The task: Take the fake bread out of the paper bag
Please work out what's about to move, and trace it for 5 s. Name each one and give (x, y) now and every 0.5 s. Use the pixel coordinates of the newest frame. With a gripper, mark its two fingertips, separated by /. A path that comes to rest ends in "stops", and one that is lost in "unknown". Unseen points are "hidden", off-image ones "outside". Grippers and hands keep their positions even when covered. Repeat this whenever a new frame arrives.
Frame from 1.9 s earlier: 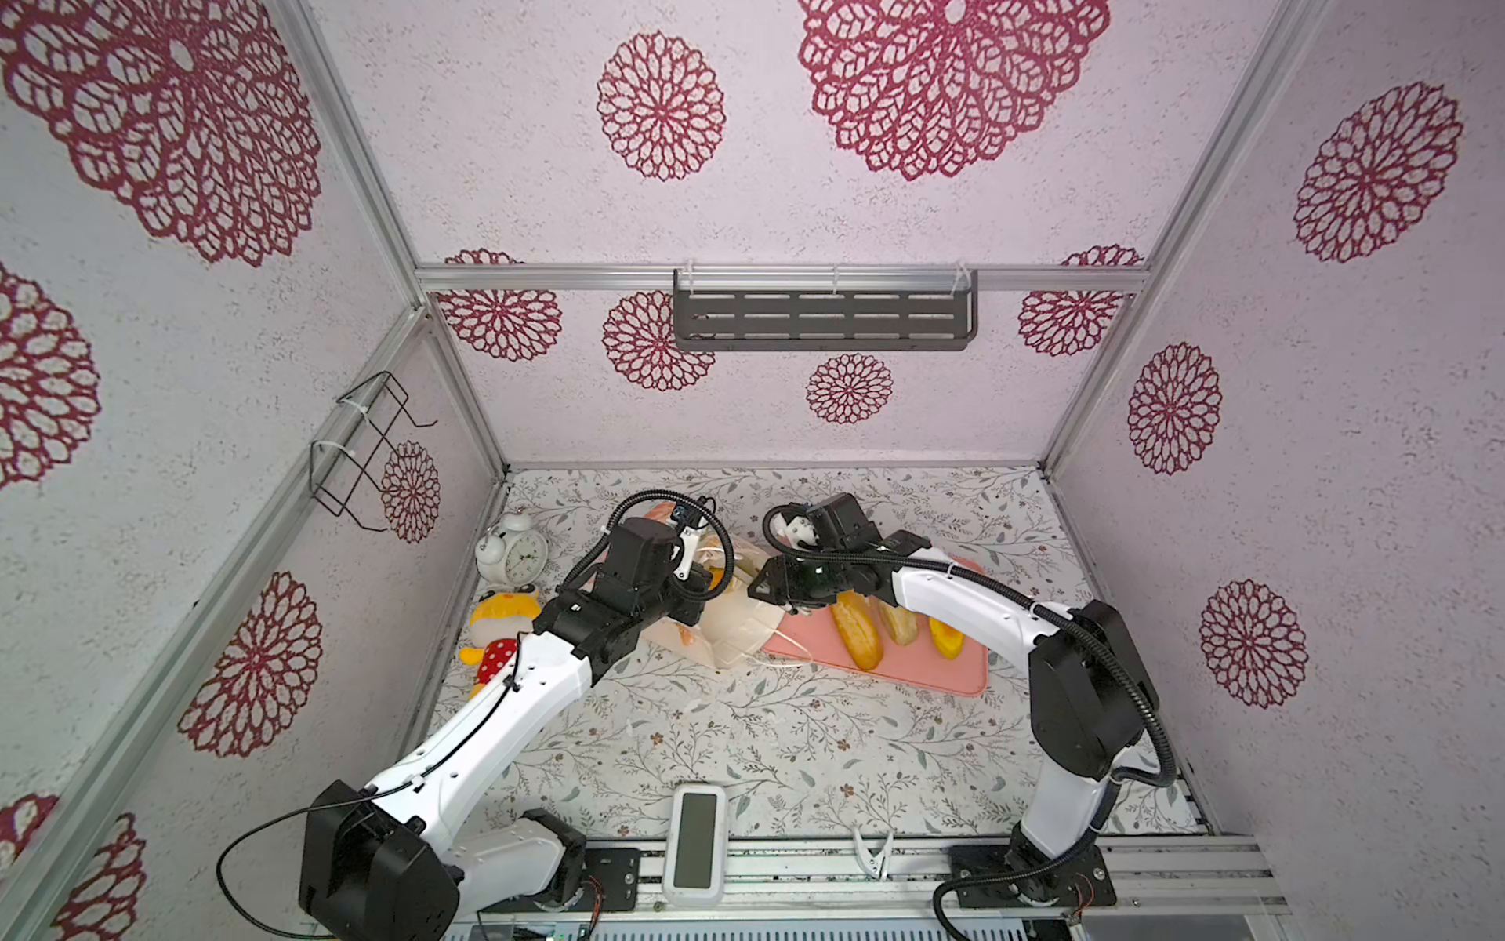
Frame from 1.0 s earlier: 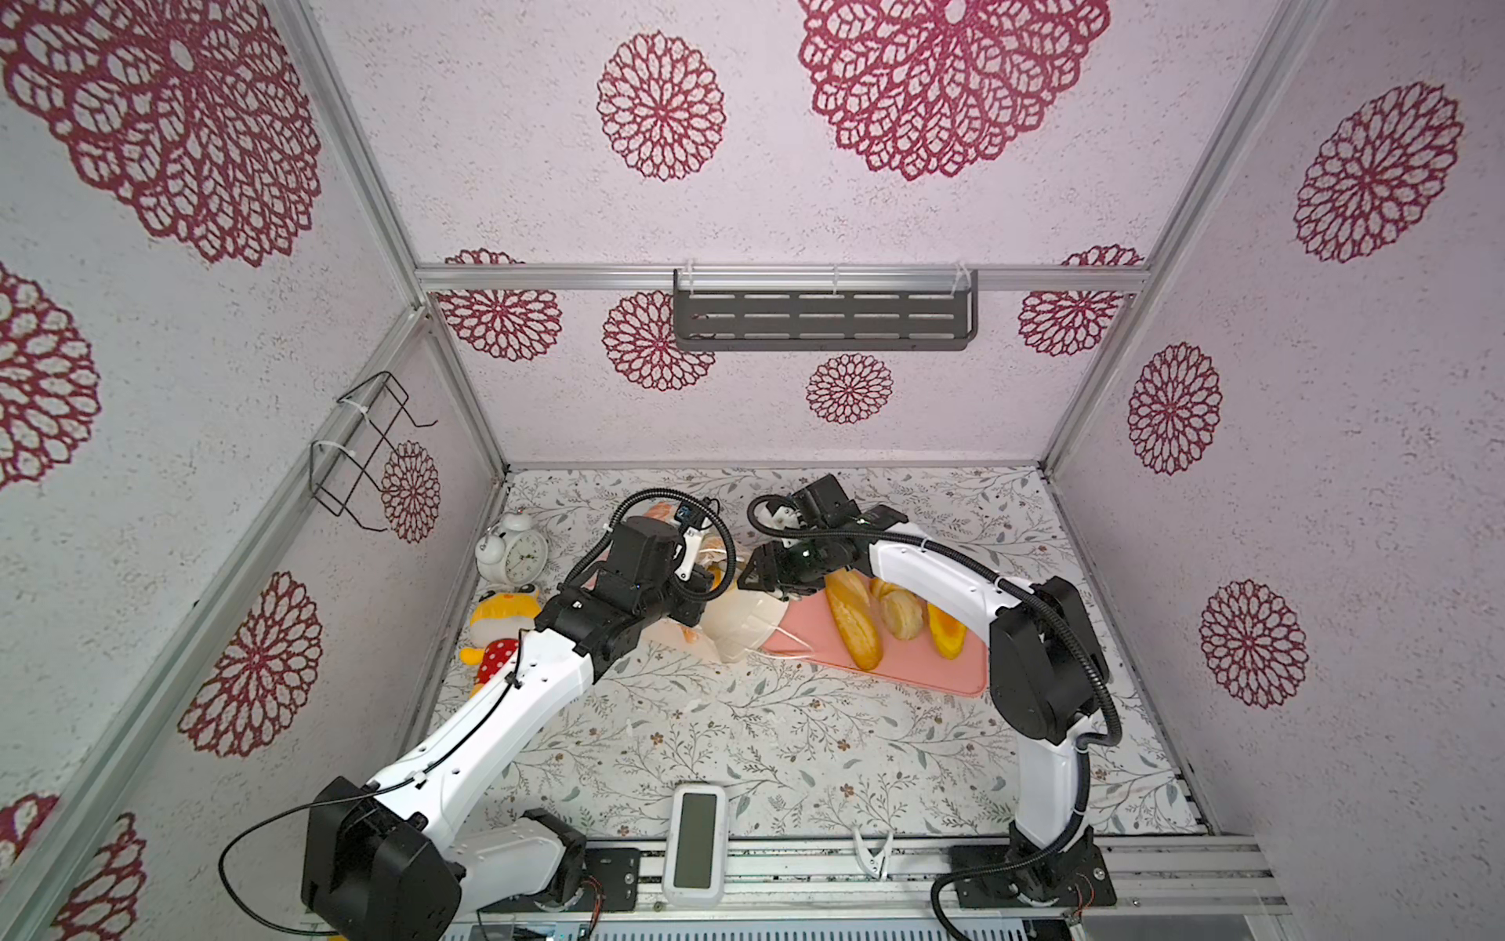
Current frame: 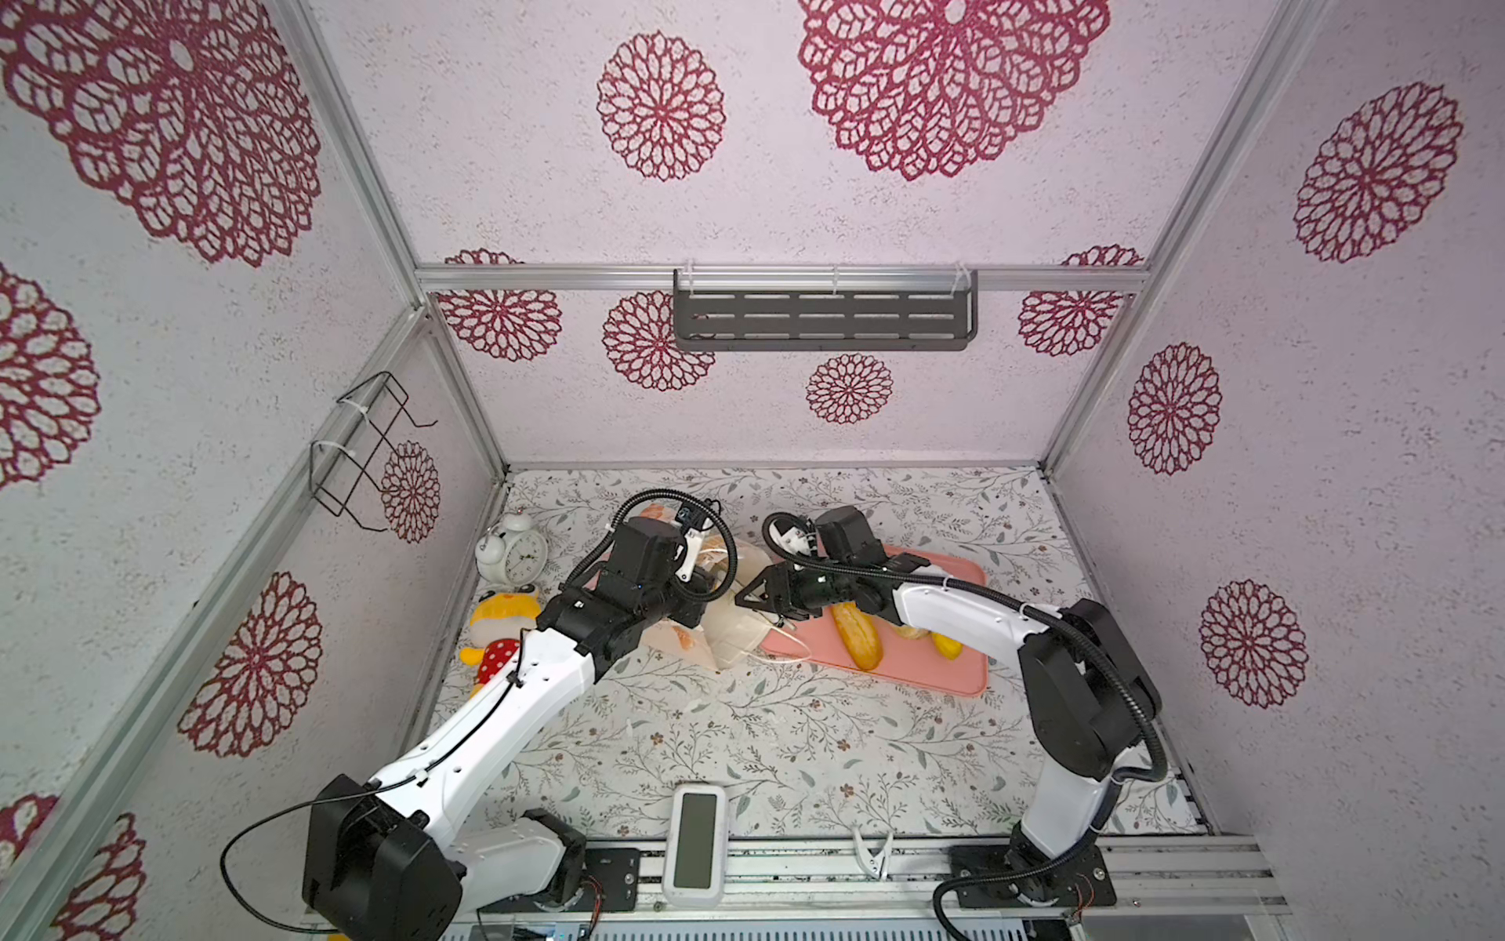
paper bag: (703, 602) (701, 600) (701, 602) (704, 612) (708, 612) (714, 597) (706, 582) (686, 573) (673, 577) stops
metal tongs: (710, 586) (705, 582) (703, 579) (705, 590) (722, 595) (753, 596) (773, 600) (791, 602) (817, 582) (825, 559) (818, 559)
pumpkin-shaped bun: hidden hidden hidden hidden hidden (743, 578) (753, 573) (768, 570) (799, 550) (812, 534) (806, 535)
robot's right gripper: (735, 601)/(750, 605) (738, 595)/(761, 597) (725, 591)/(748, 596) (710, 619)/(734, 617) (757, 615)/(773, 614) (770, 627)/(783, 627) (788, 634)/(801, 632) (809, 636)/(822, 631) (838, 622)/(852, 617) (841, 598)/(855, 595) (826, 593)/(840, 591)

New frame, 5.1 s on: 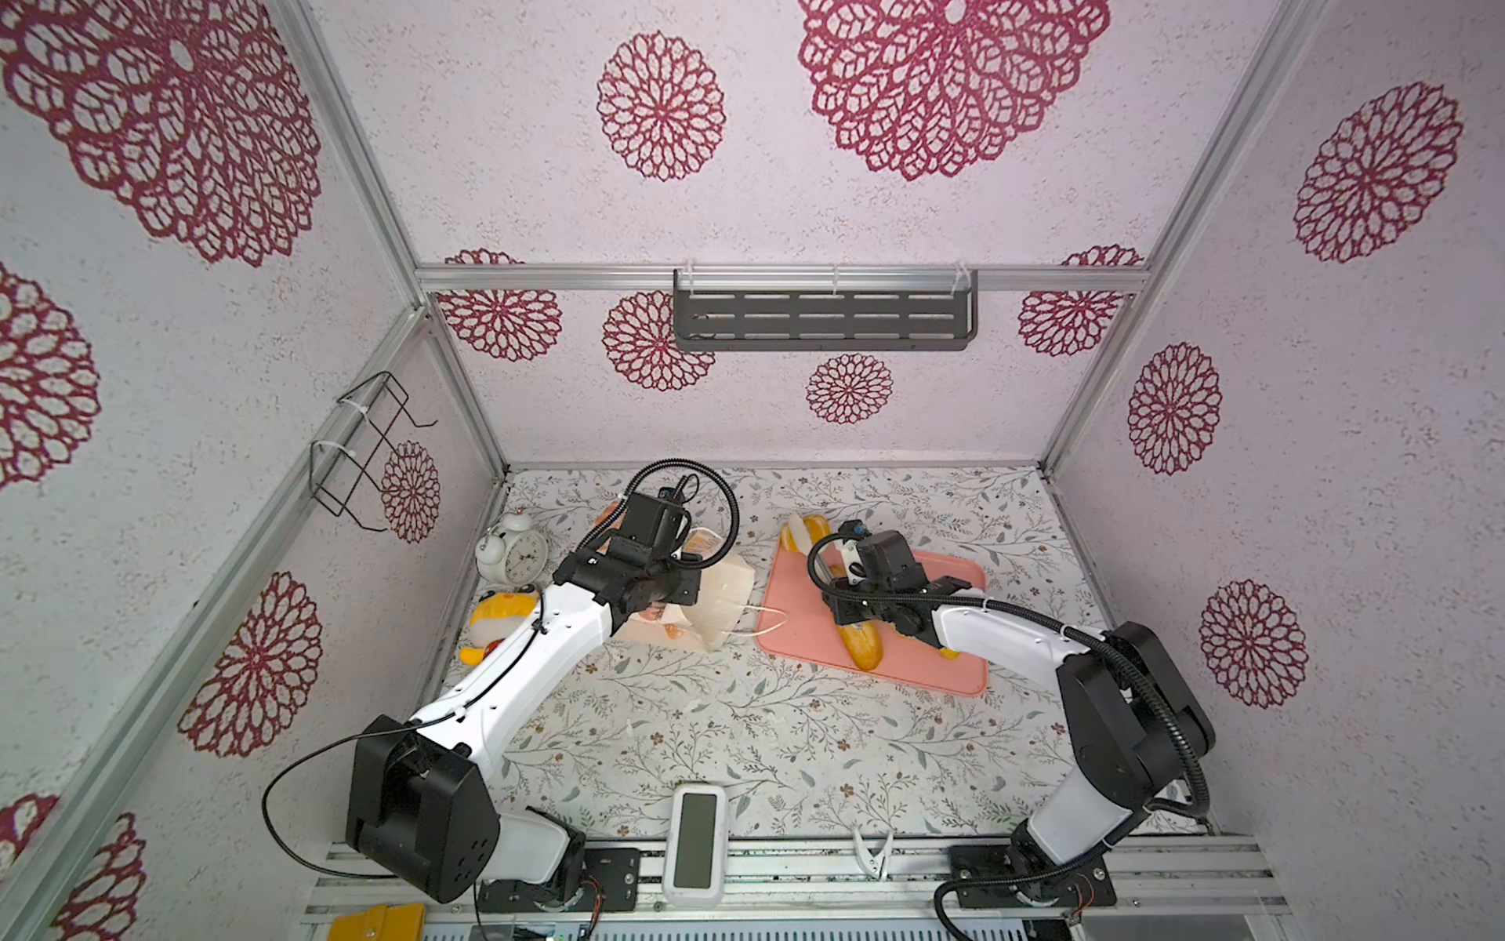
paper bag: (675, 586) (675, 587) (675, 587) (675, 588) (675, 588) (680, 598) (685, 609) stops
metal tongs: (816, 560) (814, 563) (813, 567) (814, 569) (827, 567) (808, 582) (780, 600) (752, 619) (737, 617) (722, 615) (712, 614)
robot's left gripper: (680, 572)/(680, 572) (681, 573)/(681, 573) (682, 573)/(682, 573) (682, 572)/(682, 572) (683, 572)/(683, 572) (692, 584)/(692, 584) (691, 603)/(691, 603) (690, 607)/(690, 607) (693, 600)/(693, 600) stops
robot's right gripper: (824, 596)/(837, 594) (815, 608)/(831, 606) (817, 610)/(842, 607) (829, 601)/(855, 599) (846, 606)/(873, 603) (825, 607)/(845, 605) (806, 691)/(822, 687) (788, 653)/(802, 639) (790, 653)/(802, 624) (790, 637)/(797, 605) (784, 633)/(792, 601)

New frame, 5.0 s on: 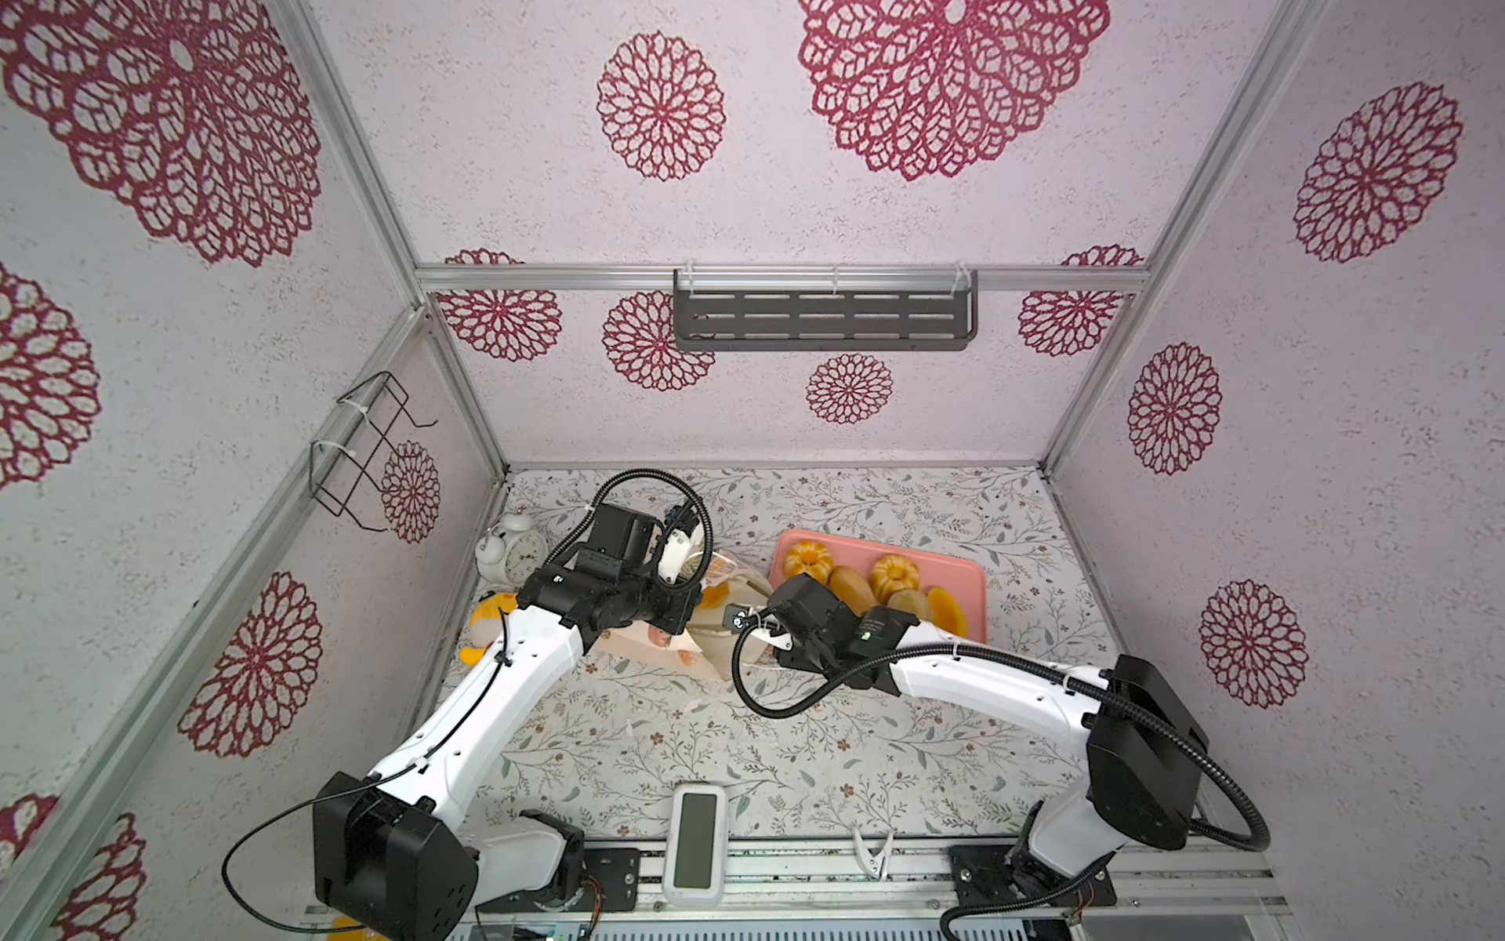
paper bag: (689, 612) (686, 610) (686, 606) (690, 603) (694, 600) (679, 589) (664, 578) stops
metal tongs: (712, 614) (688, 608) (685, 607) (709, 617) (734, 628) (783, 613) (832, 598) (884, 581) (872, 539) (905, 527) (994, 607)
twisted bread: (701, 598) (701, 600) hidden hidden (722, 607) (765, 588) (807, 568) (865, 546) (854, 510) (894, 494) (995, 583)
robot's left gripper: (699, 598)/(699, 598) (699, 599)/(699, 599) (699, 597)/(699, 597) (701, 581)/(701, 581) (696, 577)/(696, 577) (682, 570)/(682, 570) (664, 553)/(664, 553) (663, 554)/(663, 554) (662, 558)/(662, 558) (667, 558)/(667, 558) (680, 571)/(680, 571)
robot's right gripper: (784, 633)/(792, 601) (768, 626)/(774, 595) (769, 618)/(772, 600) (777, 633)/(779, 617) (819, 657)/(822, 640) (858, 655)/(863, 638) (894, 652)/(900, 634) (933, 633)/(943, 618) (914, 600)/(926, 585) (919, 595)/(936, 587) (984, 696)/(1005, 699)

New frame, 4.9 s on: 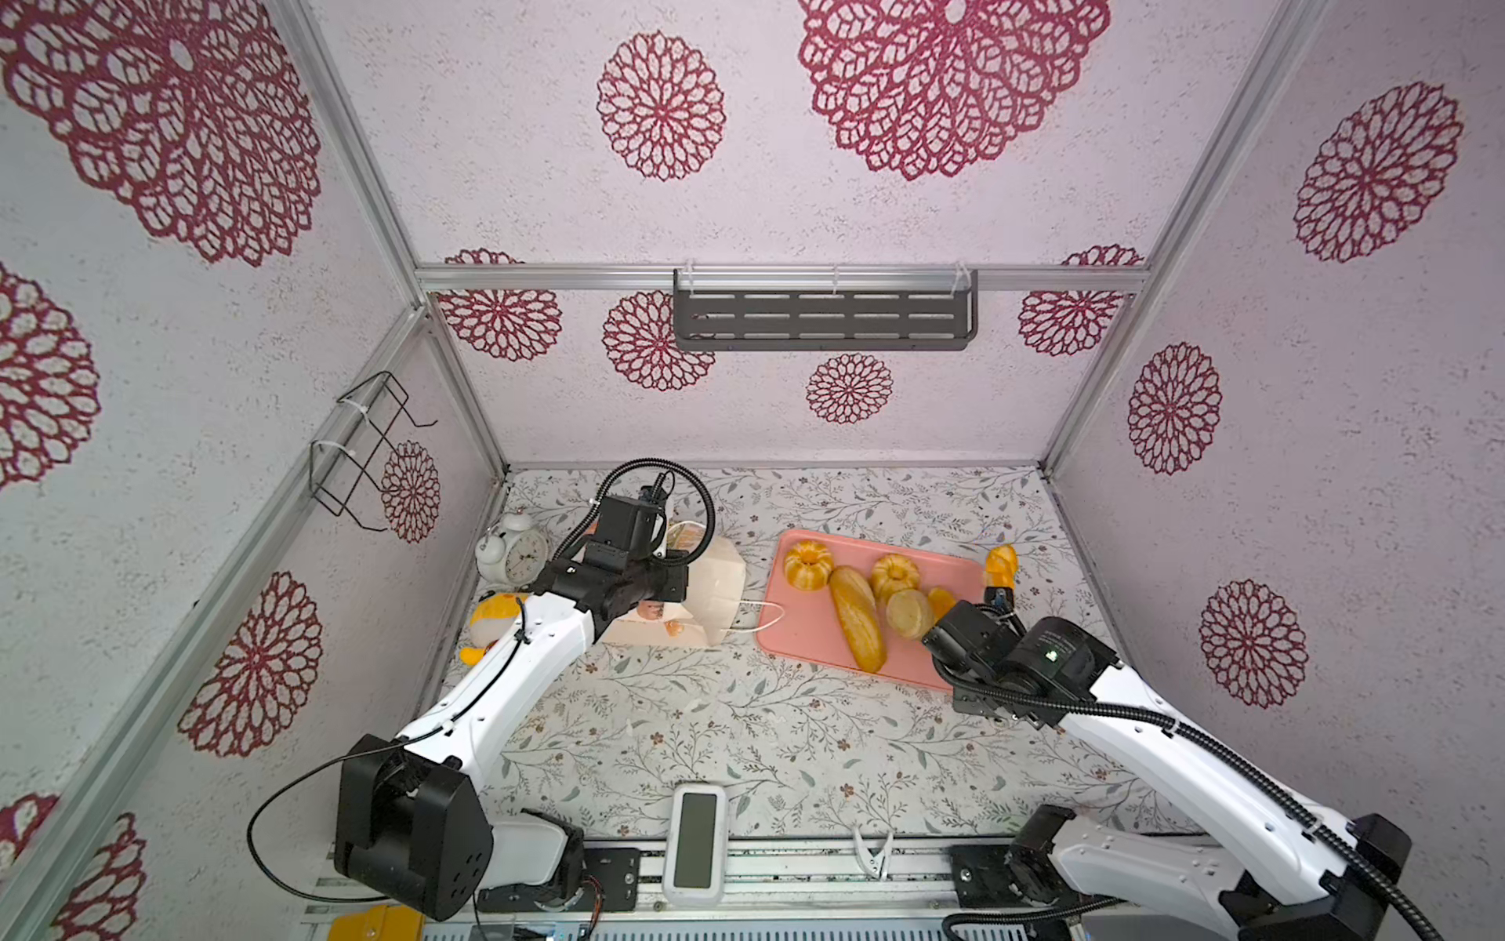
paper bag: (666, 586) (670, 588) (670, 588) (670, 588) (670, 588) (670, 588) (670, 588) (681, 599) (697, 615) stops
metal tongs: (997, 602) (981, 626) (962, 628) (965, 630) (971, 635) (975, 639) (974, 632) (909, 634) (812, 643) (753, 662) (745, 700)
twisted bread: (999, 576) (978, 612) (964, 609) (966, 618) (962, 630) stops
robot's left gripper: (677, 568)/(677, 568) (684, 569)/(684, 569) (683, 569)/(683, 569) (683, 567)/(683, 567) (684, 567)/(684, 567) (685, 568)/(685, 568) (685, 568)/(685, 568) (688, 569)/(688, 569) (692, 593)/(692, 593) (691, 602)/(691, 602) (689, 607)/(689, 607)
robot's right gripper: (981, 685)/(1001, 687) (963, 708)/(982, 711) (946, 716)/(964, 716) (955, 719)/(973, 718) (962, 718)/(986, 718) (966, 721)/(999, 722) (968, 705)/(998, 705) (961, 663)/(989, 663) (859, 681)/(877, 671) (793, 700)/(811, 688) (749, 667)/(777, 657)

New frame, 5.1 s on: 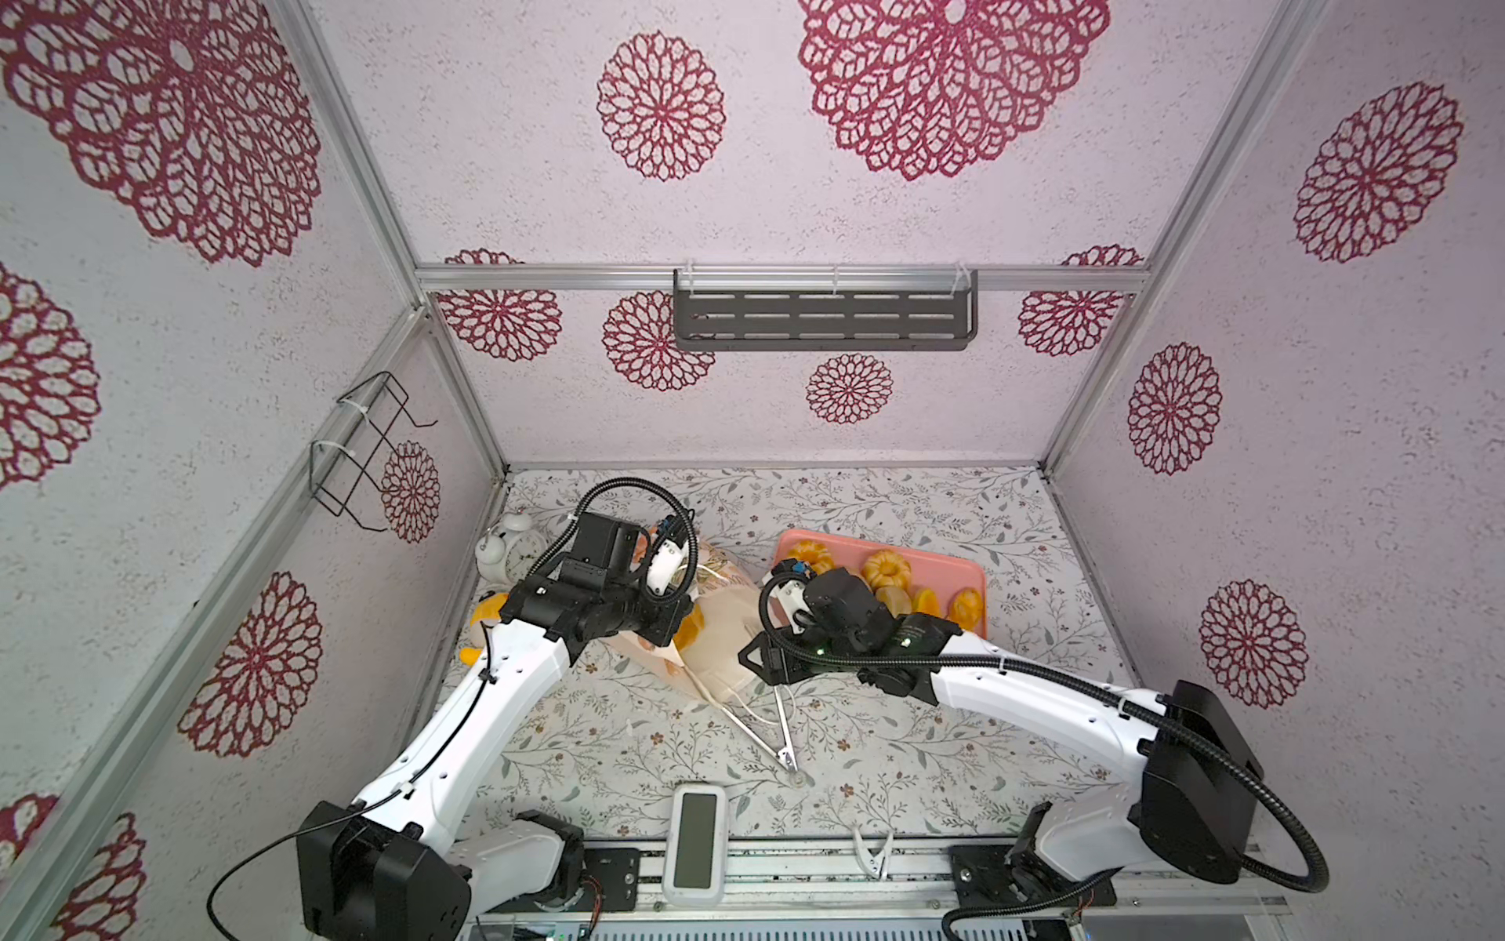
robot's right gripper: (741, 657)/(769, 649) (752, 666)/(783, 659) (787, 744)/(836, 722) (823, 771)/(867, 729) (789, 800)/(826, 745) (778, 777)/(815, 728) (751, 761)/(786, 716) (750, 744)/(780, 708) (763, 732)/(777, 713) (745, 710)/(756, 696) (766, 695)/(779, 689)

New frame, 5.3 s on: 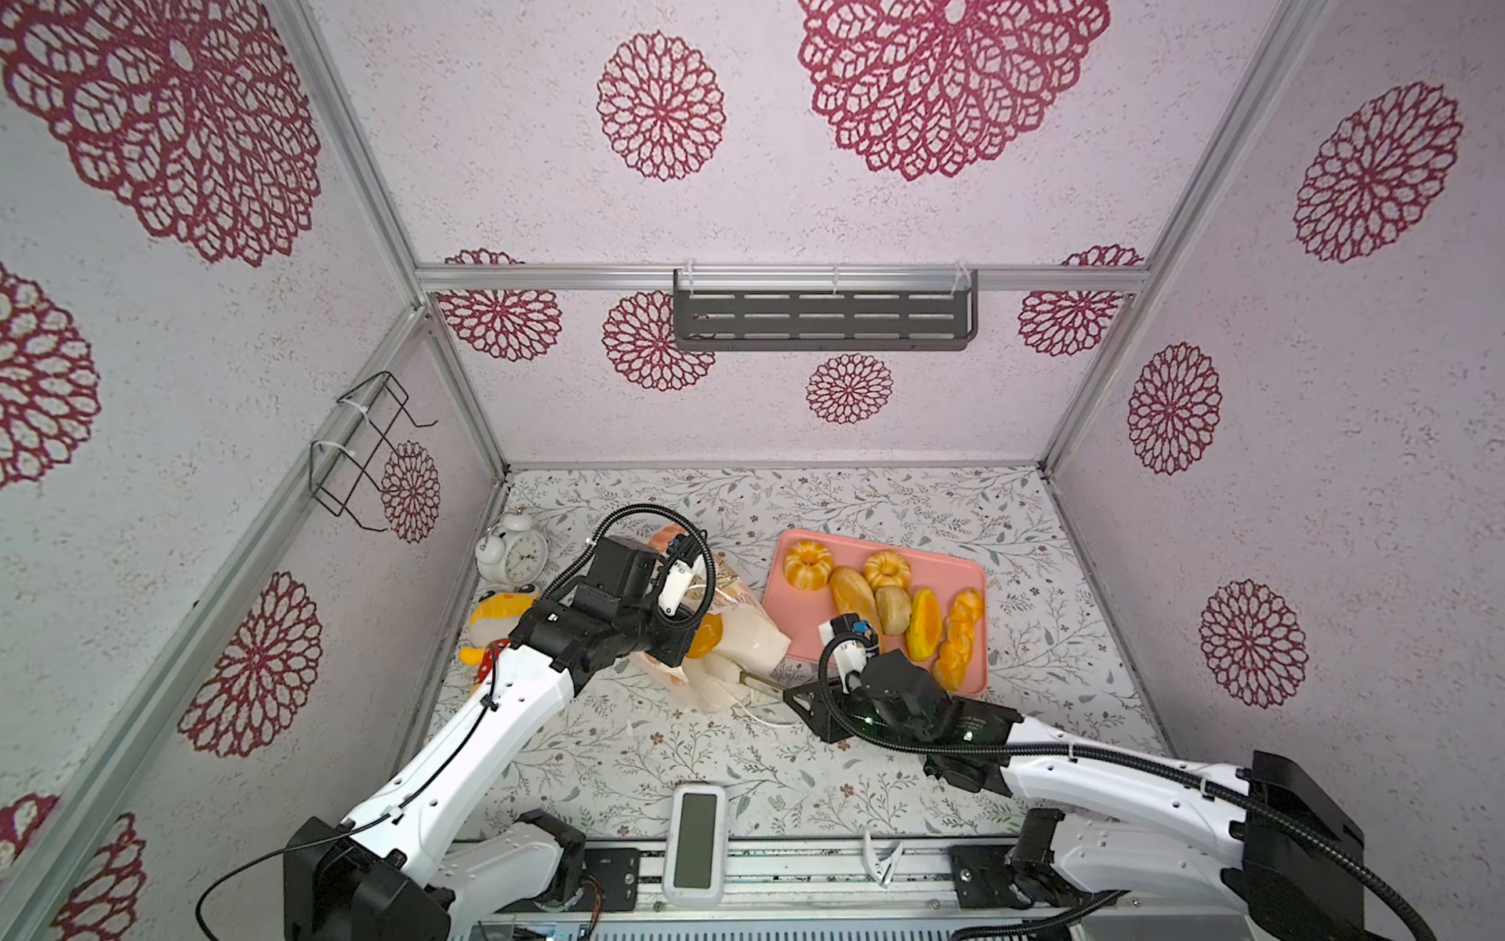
metal tongs: (750, 680) (751, 680) (752, 680) (769, 702) (800, 761) (804, 776) (801, 779) (789, 769) (778, 760) (797, 725) (809, 703)
robot's right gripper: (785, 695)/(798, 692) (797, 704)/(808, 702) (812, 683)/(829, 688) (811, 663)/(825, 669) (818, 694)/(845, 699) (830, 775)/(861, 737) (816, 829)/(848, 771) (808, 815)/(840, 756) (801, 797)/(829, 749) (817, 765)/(828, 745) (808, 715)/(820, 704)

